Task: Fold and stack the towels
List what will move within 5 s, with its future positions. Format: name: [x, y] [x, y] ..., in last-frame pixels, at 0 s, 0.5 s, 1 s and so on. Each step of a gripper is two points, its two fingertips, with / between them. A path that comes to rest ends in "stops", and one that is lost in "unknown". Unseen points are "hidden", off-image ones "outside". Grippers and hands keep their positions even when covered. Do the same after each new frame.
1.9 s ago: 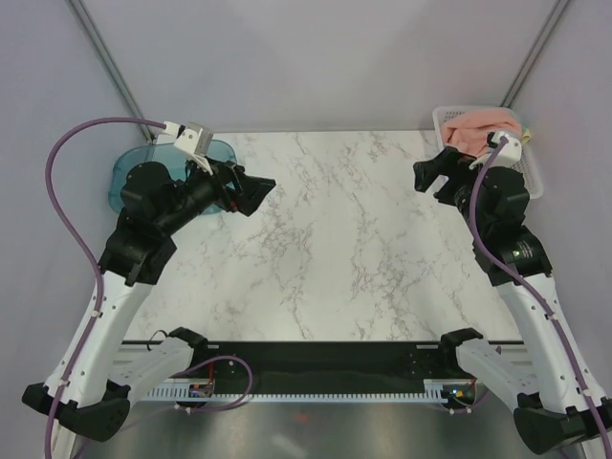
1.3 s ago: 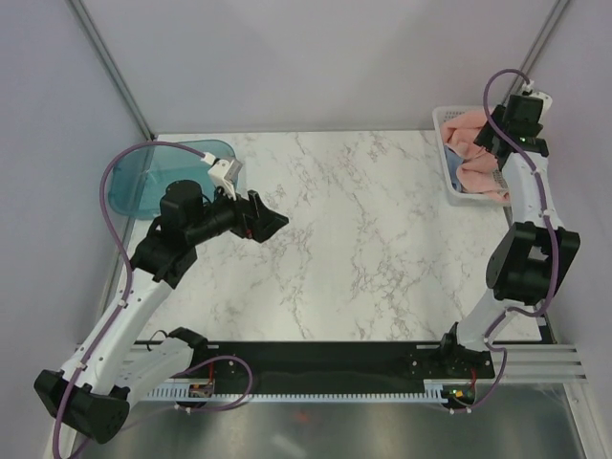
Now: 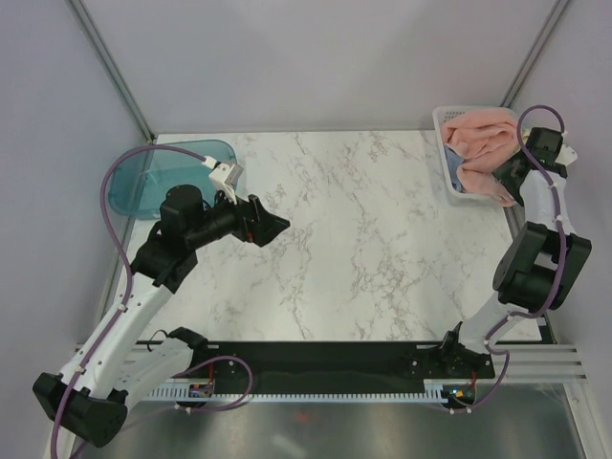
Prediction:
pink towel: [481, 151] [481, 151] [468, 145] [424, 132] [371, 229] stops
robot's left gripper: [265, 210]/[288, 221] [266, 211]/[289, 223] [264, 208]/[288, 218] [250, 182]/[277, 190] [237, 220]/[266, 216] [253, 226]/[278, 221] [284, 241]/[306, 248] [292, 247]/[310, 258] [297, 254]/[311, 264] [301, 262]/[304, 264] [296, 257]/[296, 257]
robot's right gripper: [501, 180]/[517, 198] [498, 187]/[514, 206] [509, 133]/[509, 133] [424, 79]/[424, 79] [297, 247]/[302, 247] [363, 205]/[380, 207] [354, 230]/[368, 223] [356, 239]/[363, 232] [357, 245]/[365, 238] [361, 244]/[370, 237] [362, 246]/[370, 240]

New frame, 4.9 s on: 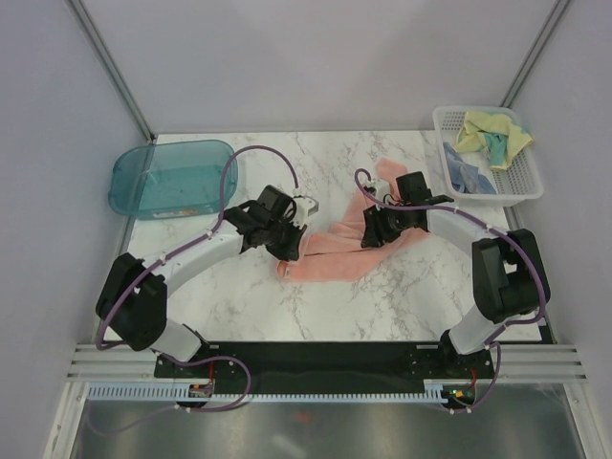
pink towel: [368, 232] [367, 231] [355, 174] [346, 137] [361, 188] [381, 216] [361, 192] [340, 165] [333, 159] [335, 174] [336, 204]
robot's left gripper: [297, 257]/[297, 257] [291, 248]/[291, 248] [274, 133]/[274, 133] [255, 74]/[255, 74] [245, 135]/[245, 135] [232, 130]/[232, 130] [277, 70]/[277, 70] [275, 64]/[275, 64] [274, 65]/[274, 65] [245, 95]/[245, 95] [184, 154]/[184, 154]
robot's right gripper: [362, 245]/[370, 239] [366, 240]/[366, 240] [395, 113]/[395, 113] [468, 44]/[468, 44] [499, 96]/[499, 96] [589, 107]/[589, 107] [392, 61]/[392, 61] [369, 56]/[369, 56] [377, 58]/[377, 58] [426, 91]/[426, 91] [507, 156]/[507, 156]

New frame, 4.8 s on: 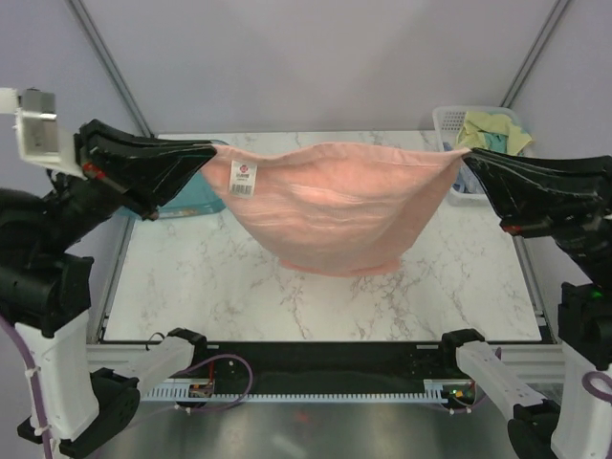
pink towel: [335, 202] [337, 209] [333, 199] [326, 173] [327, 188] [328, 204] [329, 192] [331, 178] [331, 184] [329, 207] [331, 211]
robot's left gripper: [214, 140]/[214, 140] [203, 103]/[203, 103] [278, 51]/[278, 51] [274, 57]/[274, 57] [275, 89]/[275, 89] [275, 114]/[275, 114] [270, 106]/[270, 106] [261, 93]/[261, 93] [239, 107]/[239, 107] [196, 133]/[196, 133] [161, 104]/[161, 104]
robot's right gripper: [472, 145]/[472, 145] [501, 84]/[501, 84] [384, 45]/[384, 45] [373, 57]/[373, 57] [388, 80]/[388, 80] [381, 115]/[381, 115] [391, 103]/[391, 103] [421, 86]/[421, 86] [442, 95]/[442, 95] [486, 151]/[486, 151] [535, 114]/[535, 114]

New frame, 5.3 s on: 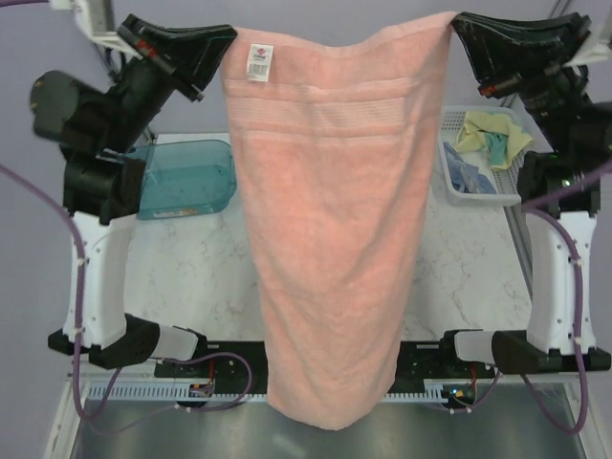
pink towel: [334, 203] [331, 208] [328, 211] [326, 218] [326, 233] [327, 243] [327, 249] [327, 250] [327, 251] stops
robot's left gripper: [231, 26]/[231, 26] [279, 55]/[279, 55] [278, 91]/[278, 91] [277, 124]/[277, 124] [262, 173]/[262, 173] [270, 219]/[270, 219] [272, 248]/[272, 248] [268, 254]/[268, 254] [267, 241]/[267, 241] [265, 258]/[265, 258] [265, 283]/[268, 283]
robot's right gripper: [461, 15]/[461, 15] [394, 49]/[394, 49] [369, 92]/[369, 92] [372, 125]/[372, 125] [386, 183]/[386, 183] [385, 223]/[385, 223] [389, 246]/[389, 246] [392, 255]/[392, 255] [395, 238]/[395, 238] [393, 259]/[393, 259] [389, 284]/[389, 284]

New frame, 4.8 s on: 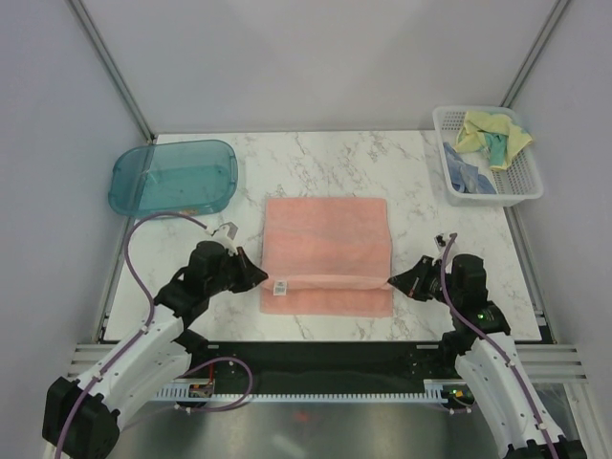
pink towel: [327, 254] [328, 257] [328, 257] [328, 257] [328, 257] [328, 257] [328, 257] [328, 257] [329, 242] [335, 197] [336, 173]
robot's left gripper: [265, 274]/[265, 274] [260, 288]/[267, 286] [246, 257]/[263, 251] [261, 199]/[278, 196] [267, 198]/[282, 200] [266, 197]/[279, 199] [266, 199]/[278, 201] [270, 202]/[275, 203] [277, 192]/[277, 192] [263, 140]/[263, 140] [260, 150]/[260, 150]
robot's right gripper: [389, 280]/[389, 280] [390, 286]/[396, 289] [393, 255]/[403, 259] [379, 198]/[394, 198] [376, 199]/[388, 197] [376, 202]/[384, 201] [379, 204]/[384, 203] [378, 201]/[382, 201] [378, 198]/[378, 198] [397, 127]/[397, 127] [415, 134]/[415, 134]

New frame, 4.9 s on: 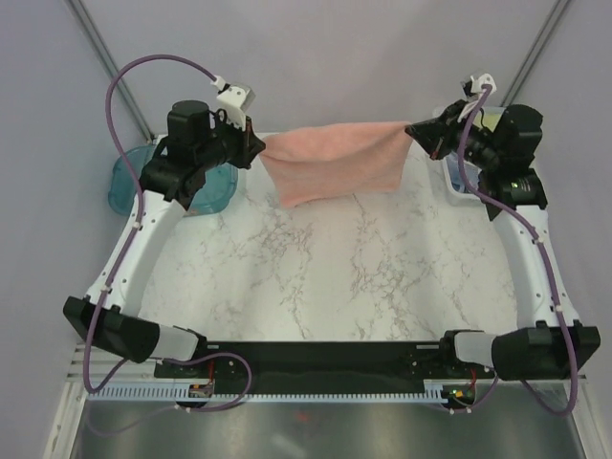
pink towel: [337, 161] [333, 209] [330, 220] [329, 213] stops
robot's left gripper: [263, 144]/[263, 144] [253, 152]/[253, 152] [278, 162]/[278, 162] [260, 149]/[281, 152] [268, 186]/[287, 187] [271, 254]/[286, 252] [273, 256]/[285, 254] [263, 258]/[279, 253] [265, 260]/[278, 254] [265, 258]/[279, 250] [269, 257]/[277, 251]
robot's right gripper: [409, 127]/[409, 127] [421, 141]/[421, 141] [377, 166]/[377, 166] [376, 136]/[387, 138] [382, 173]/[390, 177] [387, 237]/[395, 242] [386, 252]/[394, 258] stops

